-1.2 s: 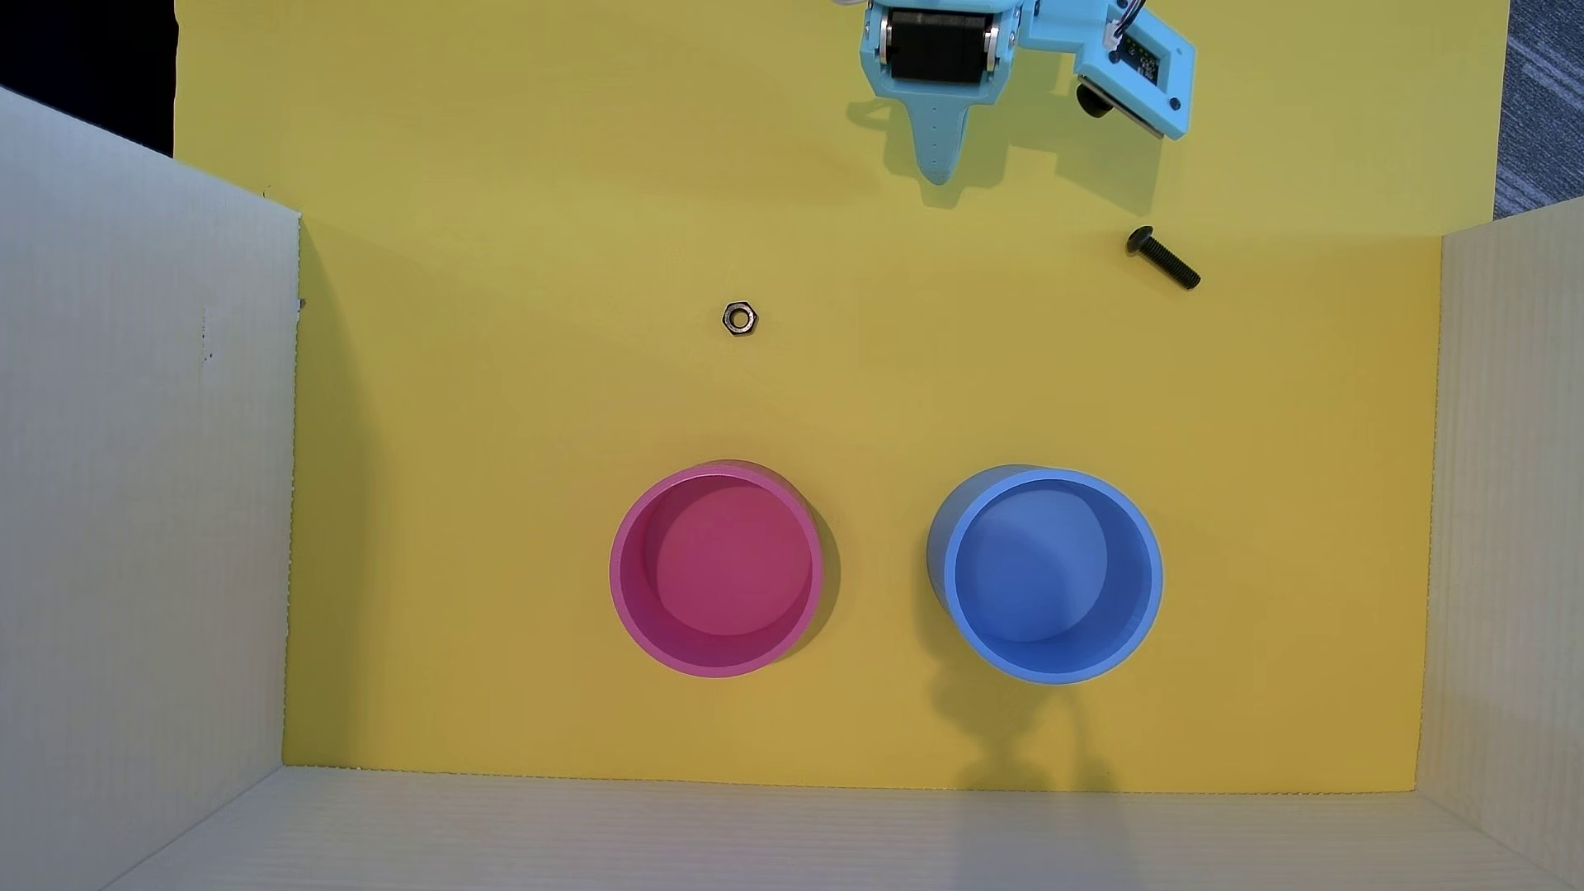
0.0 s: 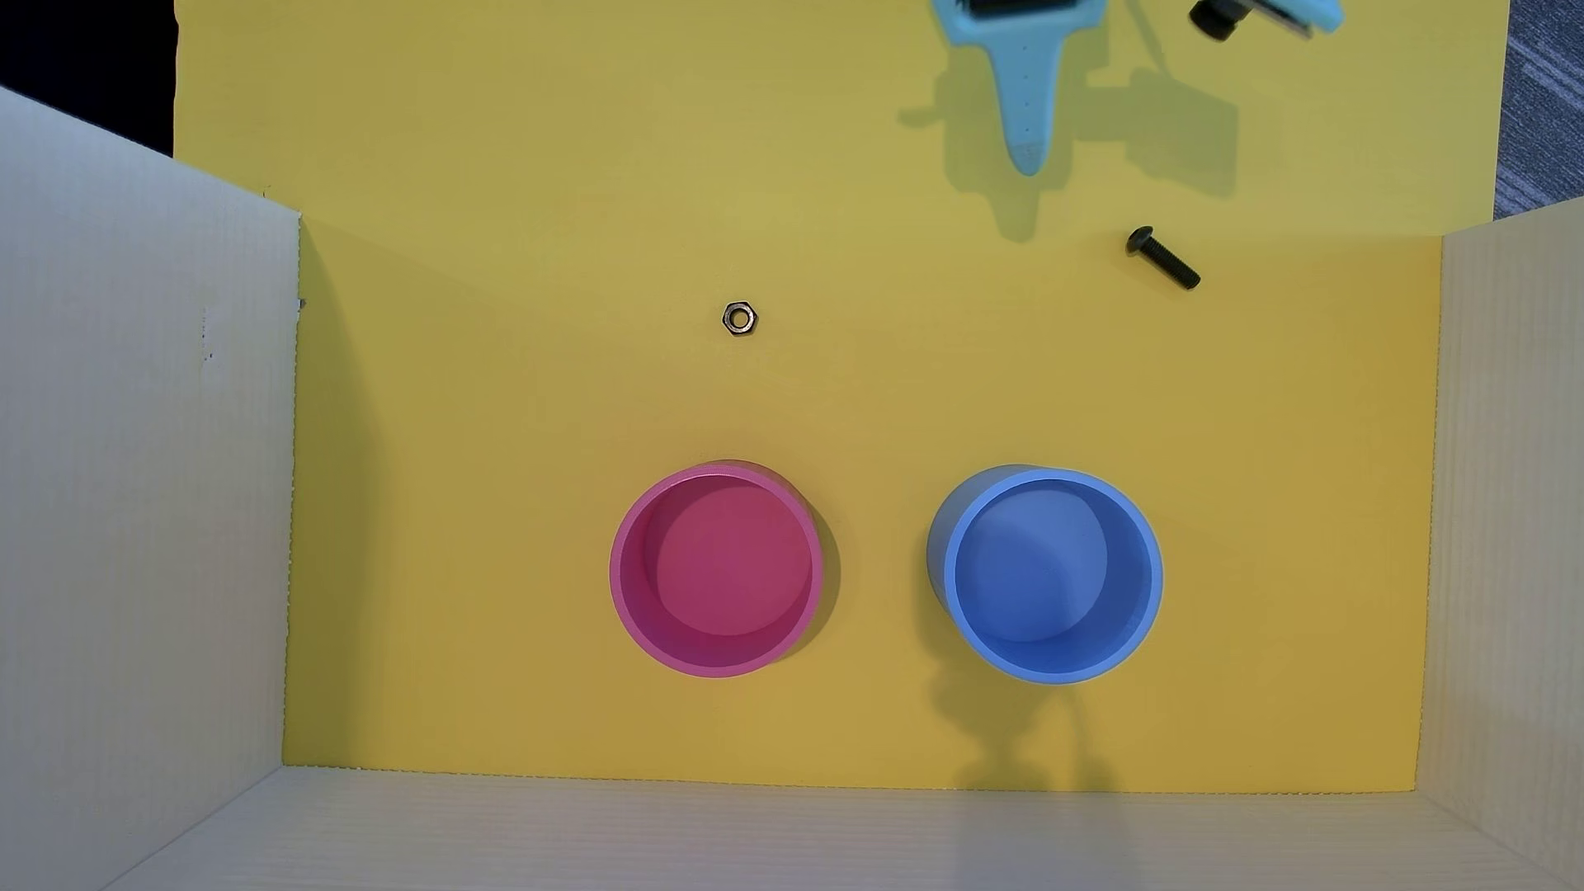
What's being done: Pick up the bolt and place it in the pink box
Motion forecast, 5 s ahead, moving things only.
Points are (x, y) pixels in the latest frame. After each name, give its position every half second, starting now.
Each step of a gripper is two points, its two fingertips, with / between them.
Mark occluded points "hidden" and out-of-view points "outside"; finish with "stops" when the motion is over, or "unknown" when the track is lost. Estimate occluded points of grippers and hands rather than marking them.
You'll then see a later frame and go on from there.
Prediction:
gripper: (1020, 162)/(1020, 162) (1082, 112)/(1083, 112) (1140, 138)/(1140, 140) (1130, 177)/(1130, 180) (1155, 172)/(1162, 230) (1136, 186)/(1140, 242) (1123, 198)/(1126, 253) (1146, 188)/(1153, 242) (1144, 201)/(1145, 211) (1128, 224)/(1129, 230) (1024, 351)/(1023, 358)

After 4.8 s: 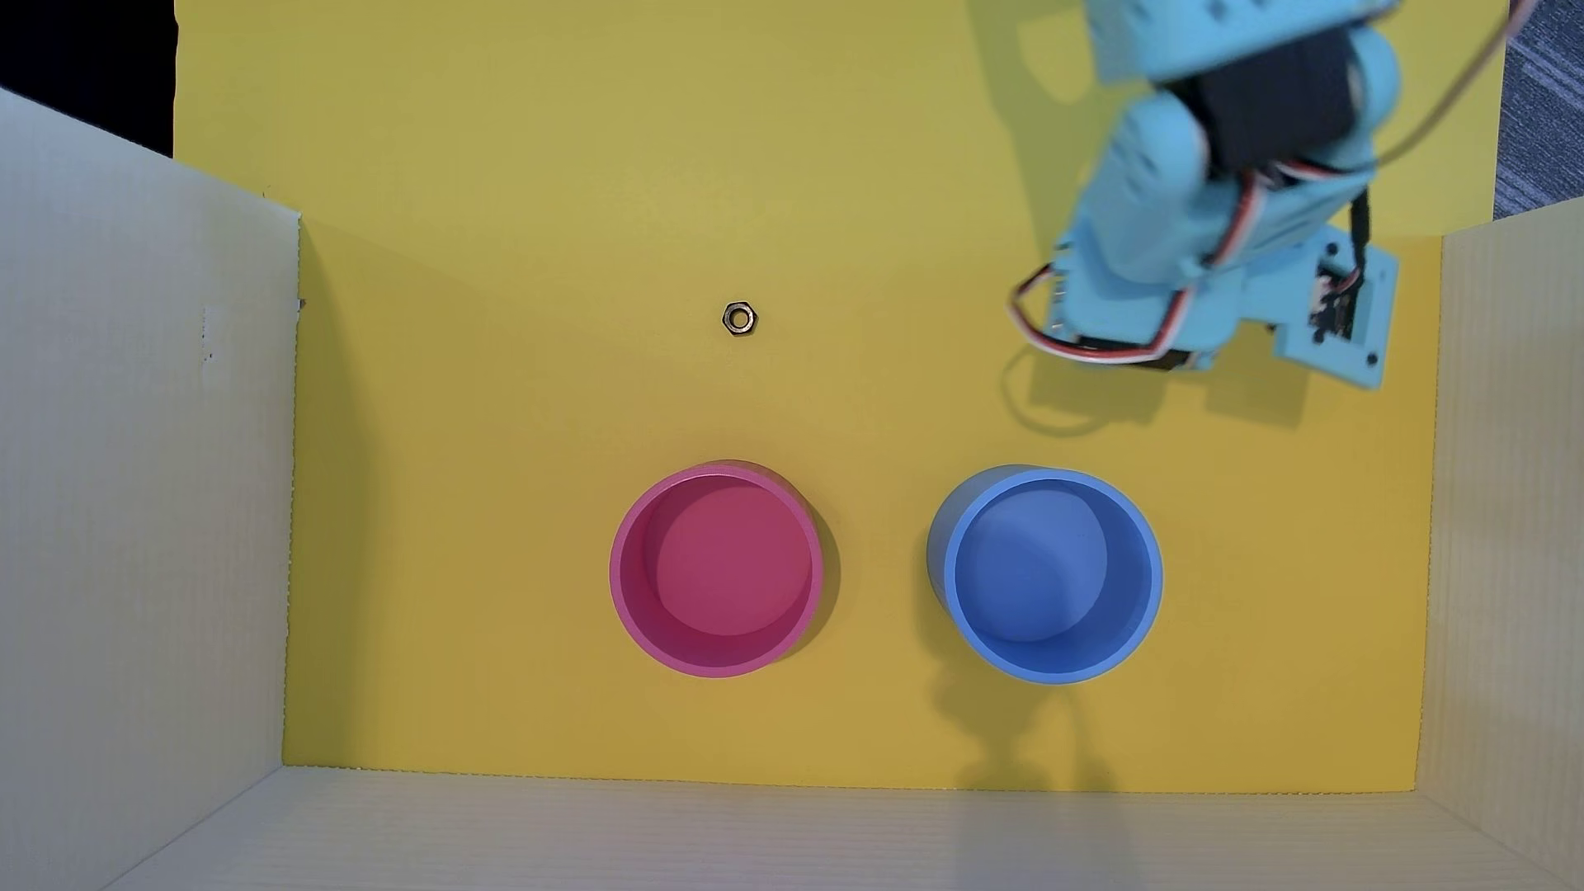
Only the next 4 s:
black bolt: hidden (921, 421) (795, 520) (735, 579) hidden (730, 601) stops
gripper: (1082, 309)/(1082, 316) (917, 403)/(915, 409) (803, 496)/(800, 503) (750, 558)/(747, 564) (750, 557)/(721, 613) (840, 352)/(840, 353) (932, 258)/(932, 258) (949, 154)/(949, 154) (932, 125)/(932, 125)

